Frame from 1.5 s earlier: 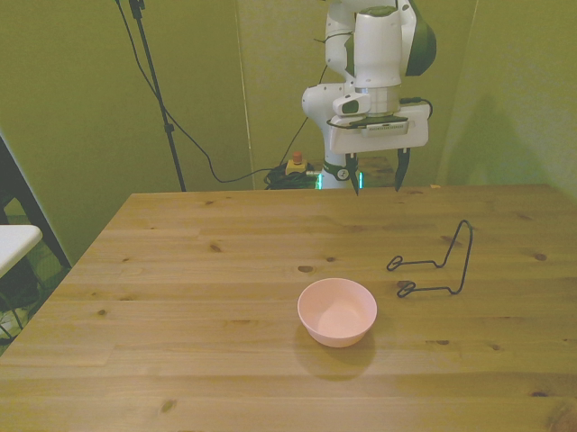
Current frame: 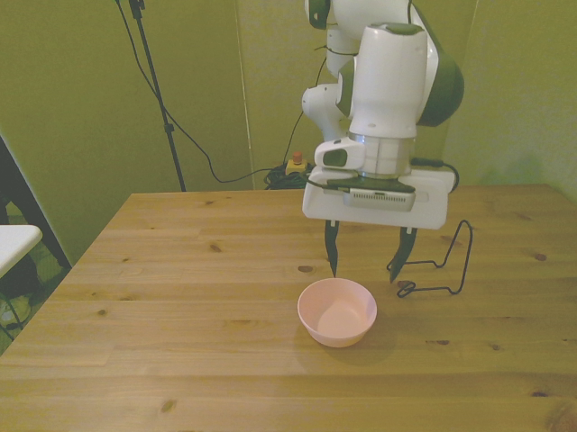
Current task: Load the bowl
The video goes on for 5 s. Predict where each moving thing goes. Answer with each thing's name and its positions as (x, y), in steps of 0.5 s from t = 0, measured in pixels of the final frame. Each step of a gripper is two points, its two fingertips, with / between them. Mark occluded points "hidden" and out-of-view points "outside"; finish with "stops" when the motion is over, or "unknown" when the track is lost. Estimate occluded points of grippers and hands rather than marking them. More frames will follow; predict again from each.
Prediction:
pink bowl: (337, 312) (337, 312) (337, 312) (330, 311) (320, 311) (331, 287) (373, 225) (430, 231) (437, 240) (442, 249) (443, 254)
robot gripper: (334, 277)/(391, 283) (334, 307)/(389, 315) (336, 319)/(381, 327) (342, 321)/(368, 325) (349, 321)/(359, 322) (362, 279)/(369, 282) (398, 208)/(404, 210) (452, 208)/(458, 207) (454, 216)/(460, 213) (455, 222)/(461, 219) (454, 227)/(460, 223)

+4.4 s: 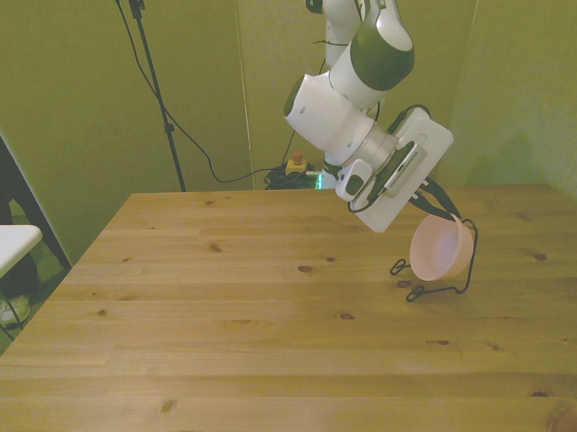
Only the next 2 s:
pink bowl: (442, 247) (443, 253) (446, 258) (447, 259) (441, 259)
robot gripper: (455, 221)/(462, 219) (454, 226)/(460, 223) (456, 229)/(462, 225) (456, 231)/(462, 226) (452, 232)/(460, 224)

